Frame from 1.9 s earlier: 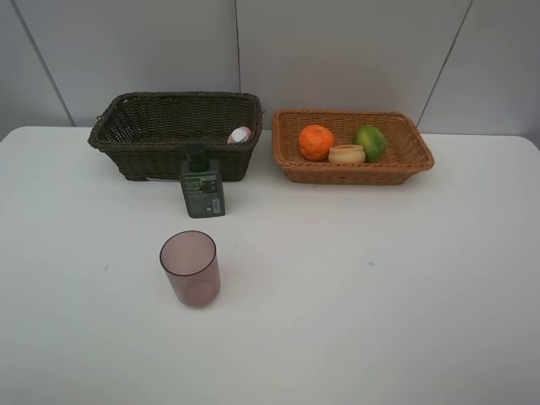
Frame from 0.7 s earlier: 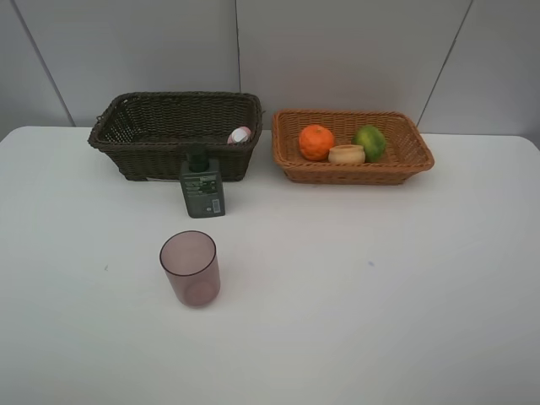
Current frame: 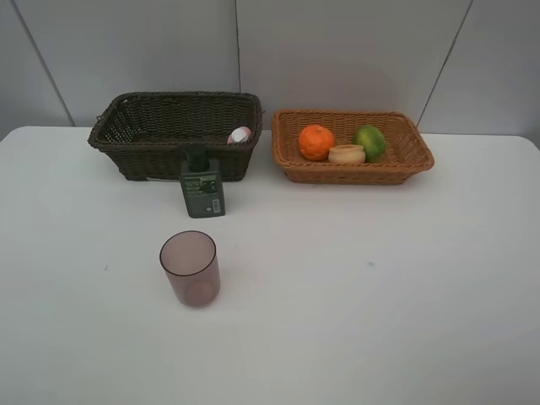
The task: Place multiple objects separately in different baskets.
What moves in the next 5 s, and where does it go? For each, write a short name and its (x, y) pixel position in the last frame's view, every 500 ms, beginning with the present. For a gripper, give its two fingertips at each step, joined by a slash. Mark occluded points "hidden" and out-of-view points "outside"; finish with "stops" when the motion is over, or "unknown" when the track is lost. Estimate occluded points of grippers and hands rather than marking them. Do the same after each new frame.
black robot gripper: outside (75, 153)/(32, 143) (161, 159)/(123, 148) (200, 172)/(180, 157) (196, 179)/(187, 158) (197, 177)/(188, 157) (197, 177)/(189, 157) (200, 181)/(191, 163) (202, 187)/(194, 170) stops

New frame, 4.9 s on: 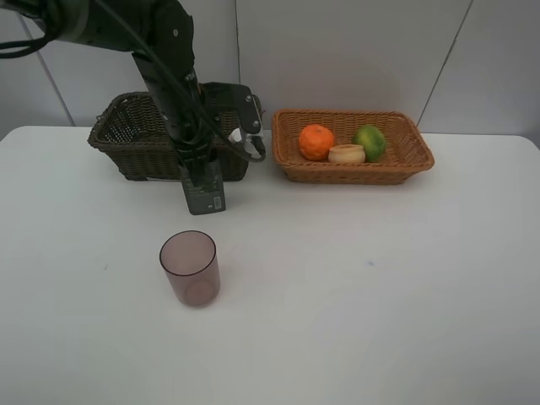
dark green bottle: (202, 181) (201, 174) (191, 146) (162, 93) (153, 94) (162, 119) (169, 126) stops
black robot gripper: (200, 185)/(197, 175) (199, 174)/(195, 166) (195, 140)/(183, 136) (167, 79)/(150, 79) (160, 82)/(141, 84) (170, 113)/(150, 114) (180, 119)/(144, 118) (181, 96)/(136, 88) (193, 107)/(145, 93) (177, 196)/(150, 180) (176, 248)/(153, 239)

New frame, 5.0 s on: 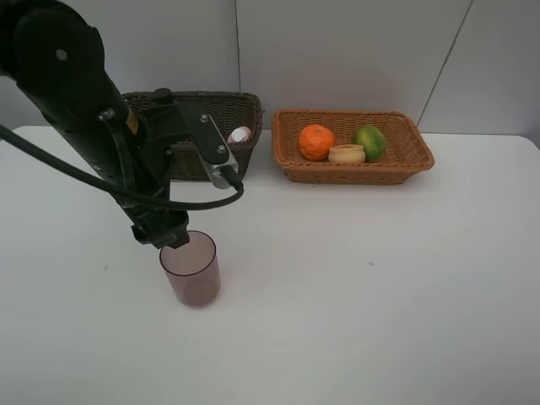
translucent pink cup: (191, 268) (191, 268) (191, 268) (188, 260) (188, 259) (199, 227) (203, 151) (202, 88) (205, 108) (210, 127) (209, 134)
black robot gripper: (175, 247)/(152, 239) (182, 260)/(163, 245) (188, 273)/(175, 251) (191, 274)/(184, 257) (192, 273)/(184, 257) (211, 227)/(194, 220) (221, 136)/(193, 140) (223, 70)/(189, 76) (222, 100)/(194, 99) (226, 119)/(201, 117) (229, 117)/(196, 113)

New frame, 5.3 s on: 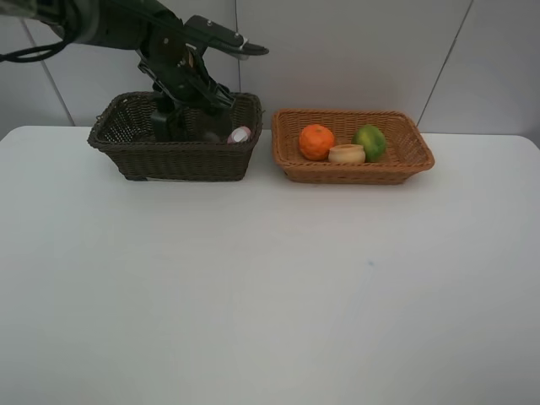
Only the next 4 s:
black robot gripper: (230, 114)/(193, 110) (182, 82)/(135, 71) (137, 79)/(84, 68) outside outside outside outside outside outside

